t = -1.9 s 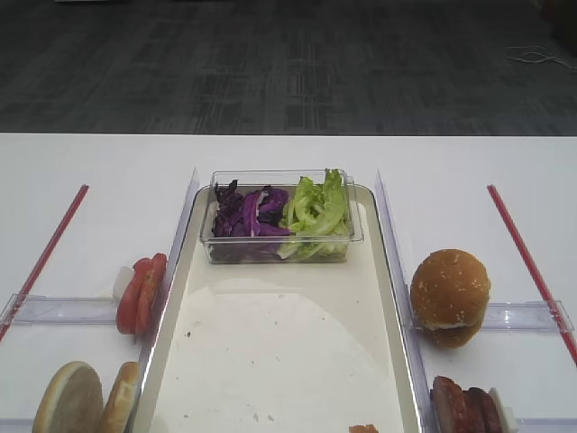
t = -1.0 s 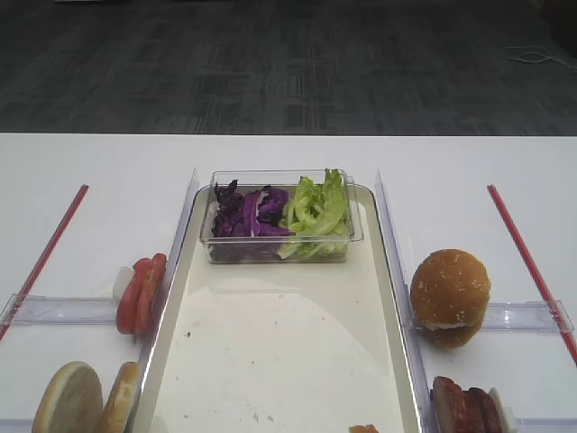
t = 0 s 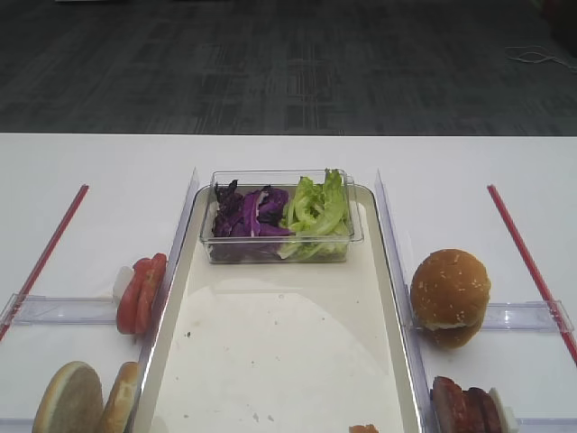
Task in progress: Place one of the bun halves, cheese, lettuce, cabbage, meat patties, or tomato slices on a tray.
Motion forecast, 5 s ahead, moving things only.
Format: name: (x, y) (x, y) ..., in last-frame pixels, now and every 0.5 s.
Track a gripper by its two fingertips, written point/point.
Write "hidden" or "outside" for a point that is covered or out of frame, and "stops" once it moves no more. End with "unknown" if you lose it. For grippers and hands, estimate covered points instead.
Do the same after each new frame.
robot's left gripper: outside outside outside outside outside outside outside outside outside/(23, 380) (54, 368)/(102, 370) (81, 374)/(128, 379)

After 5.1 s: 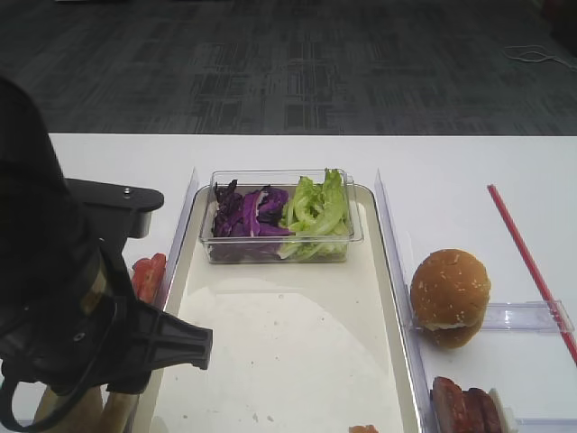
pale bun half: (118, 403) (118, 403) (118, 403) (118, 403) (118, 403) (112, 407) (104, 403) (96, 388) (82, 356) (143, 346) (203, 307)
robot's left gripper: (84, 376)/(131, 381) (88, 389)/(133, 395) (90, 400)/(134, 407) (96, 406)/(134, 413) (105, 407)/(124, 411) (104, 402)/(122, 405) (99, 395)/(113, 397) (84, 362)/(98, 363) (69, 335)/(83, 335) (128, 329)/(140, 329) (189, 292)/(200, 289)

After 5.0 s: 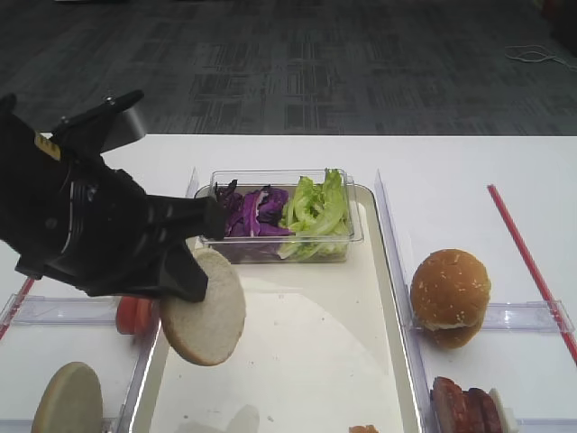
pale bun half: (203, 307) (257, 260) (286, 245) (274, 246) (279, 255) (292, 275) (293, 293) (287, 319) (283, 339) (277, 348) (272, 355)
robot's left gripper: (189, 292)/(200, 289) (239, 246)/(249, 242) (267, 240)/(276, 235) (256, 233)/(264, 228) (260, 240)/(267, 235) (280, 266)/(286, 261) (277, 285)/(283, 279) (271, 312)/(278, 306) (270, 332)/(276, 327) (259, 339)/(266, 334) (259, 345)/(266, 341)

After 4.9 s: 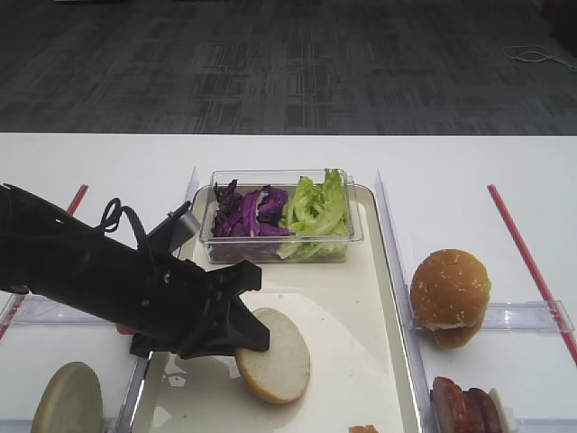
pale bun half: (272, 355) (274, 355) (279, 352) (276, 353) (278, 363) stops
robot's left gripper: (259, 345)/(266, 341) (260, 346)/(267, 342) (249, 349)/(273, 337) (245, 351)/(270, 339) (237, 351)/(263, 341) (236, 349)/(263, 342) (236, 332)/(264, 328) (202, 309)/(232, 309) (150, 287)/(182, 291) (107, 292)/(142, 299) (89, 291)/(124, 297)

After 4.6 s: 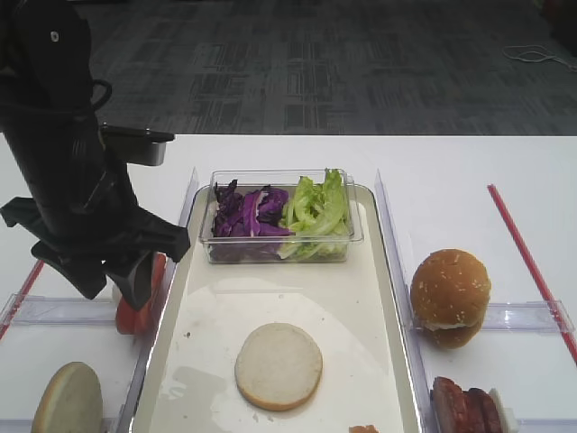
robot's left gripper: (103, 294)/(138, 302) (79, 283)/(115, 288) outside/(30, 245) outside outside outside outside outside outside stops

